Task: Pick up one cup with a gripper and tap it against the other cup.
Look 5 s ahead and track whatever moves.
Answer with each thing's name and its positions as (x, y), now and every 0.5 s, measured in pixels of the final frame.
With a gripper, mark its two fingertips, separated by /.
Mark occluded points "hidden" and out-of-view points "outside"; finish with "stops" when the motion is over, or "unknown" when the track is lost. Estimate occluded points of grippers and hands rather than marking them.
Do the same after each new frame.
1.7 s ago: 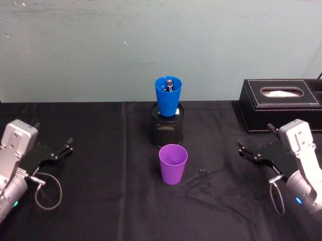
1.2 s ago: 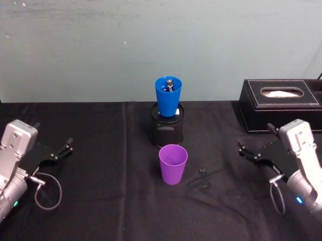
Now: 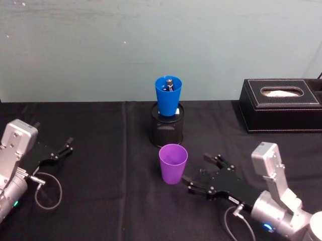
purple plastic cup: (173, 164) (173, 163) (172, 163) (172, 163) (172, 163) (171, 163) (173, 156) (175, 142) (175, 132) stops
robot's right gripper: (184, 179)/(205, 157) (169, 175)/(189, 153) (160, 175)/(180, 154) (161, 169)/(181, 149) (159, 167)/(180, 147) (160, 166)/(179, 148) (161, 164)/(177, 149) (165, 142)/(181, 127) (164, 131)/(181, 115) stops

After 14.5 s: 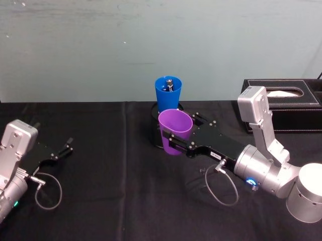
purple plastic cup: (175, 131) (173, 134) (168, 134) (168, 120) (168, 113) (169, 109) (169, 104) (170, 101) (171, 98) (172, 94) (172, 91)
robot's right gripper: (164, 132)/(181, 116) (163, 134)/(179, 118) (158, 133)/(174, 119) (157, 118)/(174, 105) (158, 111)/(174, 99) (158, 107)/(175, 95) (159, 102)/(176, 90) (160, 99)/(177, 87) (161, 96)/(179, 85) (162, 91)/(179, 81) (162, 87)/(179, 77)

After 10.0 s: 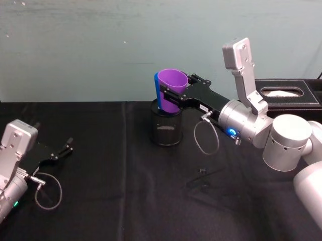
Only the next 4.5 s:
purple plastic cup: (172, 90) (172, 90) (171, 91) (171, 92) (173, 111) (175, 144) (178, 167) (180, 168) (178, 164) (177, 164)
robot's right gripper: (162, 87)/(179, 77) (162, 87)/(179, 77) (162, 87)/(179, 77) (161, 90)/(178, 79) (162, 109)/(179, 95) (164, 146)/(182, 130) (166, 170)/(185, 153) (169, 168)/(188, 154) (167, 163)/(185, 150) (166, 163)/(184, 151)

